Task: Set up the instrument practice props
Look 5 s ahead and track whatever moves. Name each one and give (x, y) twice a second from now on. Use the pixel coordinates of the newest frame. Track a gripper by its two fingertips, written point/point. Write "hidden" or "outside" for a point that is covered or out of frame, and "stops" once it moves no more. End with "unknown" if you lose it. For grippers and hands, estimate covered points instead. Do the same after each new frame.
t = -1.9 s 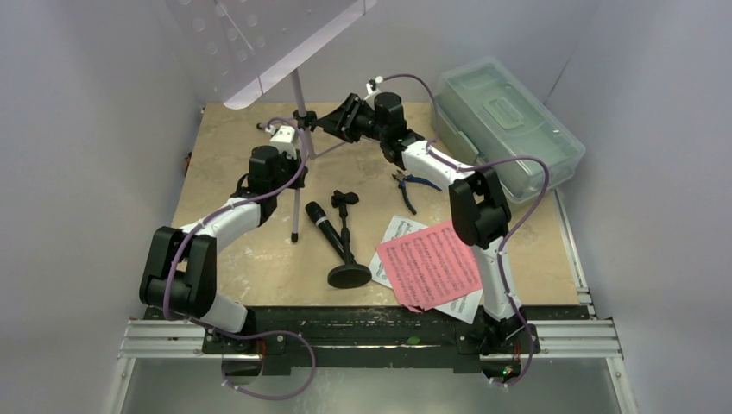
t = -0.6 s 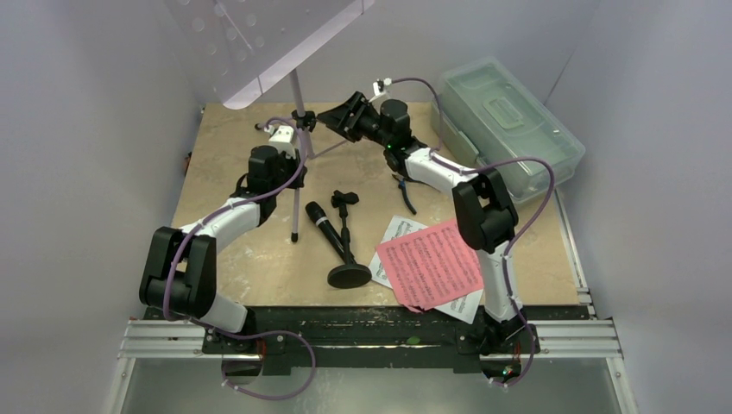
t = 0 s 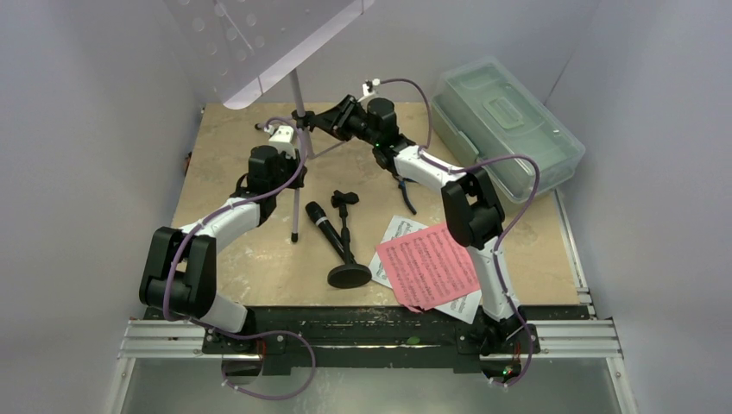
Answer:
lilac tripod music stand: (263, 55) (263, 55) (263, 55) (263, 55) (263, 55) (263, 55) (263, 55) (263, 55) (263, 55) (260, 57) (250, 63)
robot's left gripper: (302, 169)/(305, 169) (302, 169)/(306, 170) (302, 169)/(306, 170) (302, 169)/(306, 170) (302, 169)/(306, 170) (303, 170)/(306, 170) (303, 170)/(306, 170) (303, 170)/(306, 170) (302, 170)/(305, 170) (303, 174)/(307, 174) (299, 189)/(303, 189)
robot's right gripper: (311, 120)/(315, 123) (318, 135)/(323, 141) (315, 147)/(330, 151) (300, 125)/(318, 119) (311, 122)/(315, 121) (315, 126)/(316, 129) (311, 141)/(321, 149) (307, 121)/(327, 119) (343, 127)/(364, 114) (332, 143)/(345, 124) (328, 160)/(340, 145)

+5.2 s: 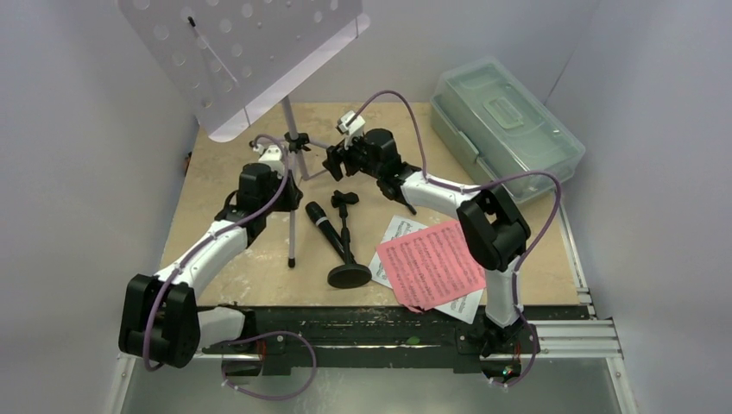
robot's left gripper: (294, 194)/(300, 194) (269, 209)/(298, 203) (302, 232)/(323, 227) (336, 240)/(357, 245) (345, 241)/(365, 253) (380, 248)/(403, 262) (406, 251)/(427, 263) (410, 249)/(430, 260) stops
robot's right gripper: (323, 165)/(340, 150) (322, 178)/(348, 164) (393, 218)/(424, 215) (448, 245)/(475, 266) (454, 261)/(479, 284) (447, 222)/(475, 240) (496, 239)/(514, 267) (469, 227)/(486, 251) (460, 225)/(476, 245) (465, 221)/(483, 241) (464, 232)/(484, 252)

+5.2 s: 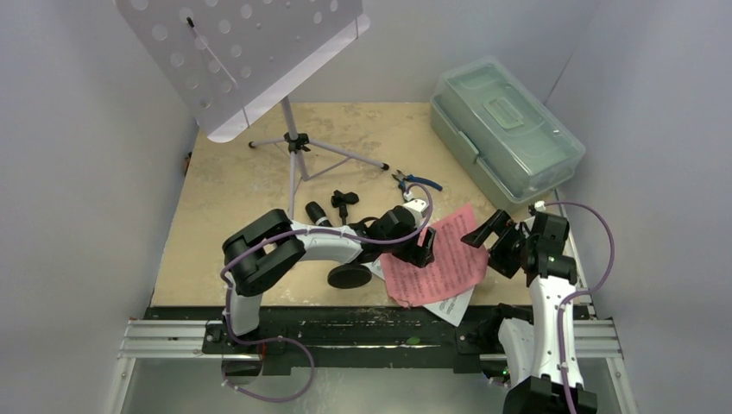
pink sheet music: (435, 257) (438, 258) (436, 258) (424, 258) (418, 257) (417, 254) (416, 253) (425, 241) (432, 216) (418, 208) (391, 240)
white sheet music: (422, 268) (423, 267) (421, 265) (413, 262) stops
robot's left gripper: (412, 248)/(432, 259) (411, 246)/(432, 253) (405, 239)/(427, 240) (399, 231)/(421, 229) (399, 232)/(420, 229) (399, 232)/(421, 229) (399, 232)/(421, 230) (400, 232)/(422, 233) (413, 205)/(432, 220) (355, 151)/(379, 192) (374, 188)/(384, 231)
robot's right gripper: (463, 238)/(484, 259) (464, 222)/(486, 241) (484, 241)/(505, 268) (468, 253)/(490, 279) (451, 246)/(468, 267) (449, 245)/(463, 261) (442, 239)/(460, 255) (455, 251)/(457, 254) (467, 186)/(467, 186) (410, 192)/(410, 191) (407, 226)/(407, 226)

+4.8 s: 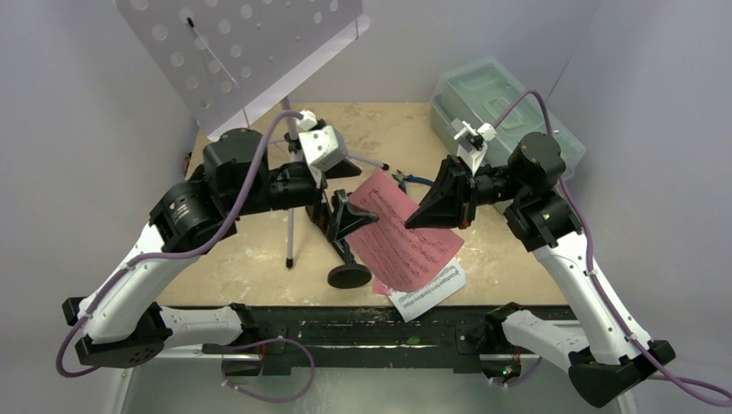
pink sheet music: (400, 232) (375, 239) (357, 219) (352, 160) (350, 146) (344, 145) (335, 115) (325, 72) (353, 66) (433, 131) (459, 195)
robot's left gripper: (361, 171)/(378, 216) (387, 237)/(386, 243) (363, 182)/(364, 184) (331, 137)/(331, 138) (321, 126)/(321, 127) (312, 125)/(313, 126) (301, 114)/(313, 118) (180, 117)/(203, 105) (235, 136)/(275, 131) (350, 163)/(380, 173) (350, 184)/(380, 180)
robot's right gripper: (406, 221)/(406, 221) (408, 232)/(408, 232) (395, 206)/(404, 186) (401, 186)/(390, 161) (405, 178)/(395, 162) (395, 160)/(388, 151) (367, 116)/(367, 116) (339, 13)/(339, 13) (345, 23)/(346, 23) (445, 121)/(445, 121) (470, 186)/(470, 186)

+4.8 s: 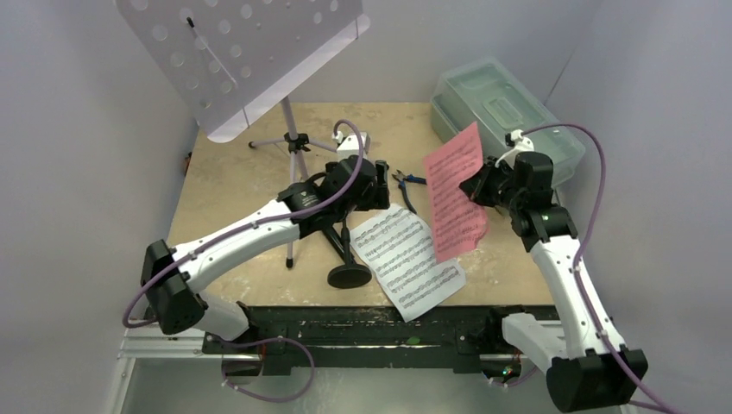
lilac tripod music stand: (242, 67) (242, 67) (242, 67) (242, 67) (241, 65) (262, 65) (276, 65) stops
pink sheet music: (456, 193) (464, 200) (468, 202) (466, 204) (461, 204) (466, 197) (474, 184) (478, 130) (451, 46) (364, 32) (301, 31)
robot's left gripper: (356, 191)/(386, 191) (335, 179)/(364, 169) (327, 152)/(349, 133) (327, 154)/(336, 145) (332, 156)/(339, 150) (347, 171)/(355, 168) (348, 186)/(369, 183) (368, 179)/(390, 188) (280, 110)/(309, 140) (232, 95)/(276, 97) (218, 89)/(248, 83)
robot's right gripper: (462, 184)/(462, 184) (473, 191)/(473, 191) (472, 192)/(472, 192) (469, 193)/(470, 193) (466, 194)/(466, 194) (467, 194)/(467, 194) (482, 178)/(483, 178) (498, 135)/(498, 135) (485, 27)/(485, 27) outside outside

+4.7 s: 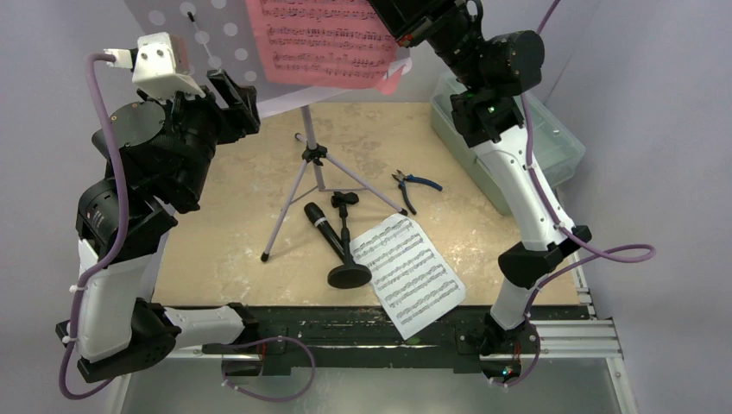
pink sheet music: (323, 25) (282, 37) (271, 38) (267, 35) (268, 36) (270, 36) (273, 33) stops
robot's left gripper: (214, 92)/(251, 87) (229, 89)/(253, 84) (232, 86)/(244, 83) (233, 88)/(236, 88) (229, 88)/(230, 88) (225, 83)/(252, 79) (220, 89)/(252, 81) (178, 85)/(214, 74) (210, 74)/(243, 65) (207, 84)/(235, 73) (206, 71)/(217, 67)
robot's right gripper: outside (308, 3)/(309, 3) (296, 10)/(297, 9) (292, 8)/(293, 7) (298, 8)/(298, 7) (299, 5)/(299, 5) (301, 1)/(301, 1) outside (310, 2)/(310, 1) outside outside

